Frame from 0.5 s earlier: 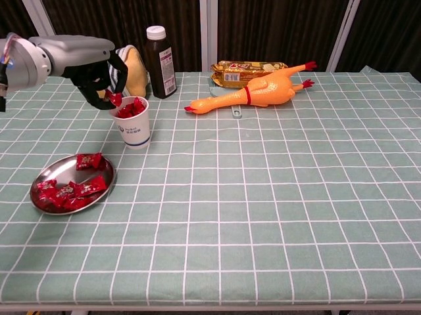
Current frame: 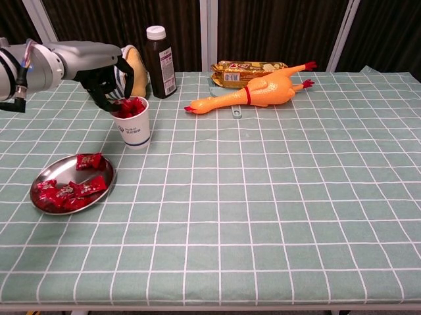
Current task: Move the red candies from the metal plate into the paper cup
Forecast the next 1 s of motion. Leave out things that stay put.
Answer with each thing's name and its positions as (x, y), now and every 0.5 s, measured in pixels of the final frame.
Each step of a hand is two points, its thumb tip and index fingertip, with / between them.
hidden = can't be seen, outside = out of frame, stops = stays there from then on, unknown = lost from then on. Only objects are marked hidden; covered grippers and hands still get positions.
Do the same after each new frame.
five-fingered robot hand: (120, 108)/(127, 97) (93, 98)/(106, 78) outside

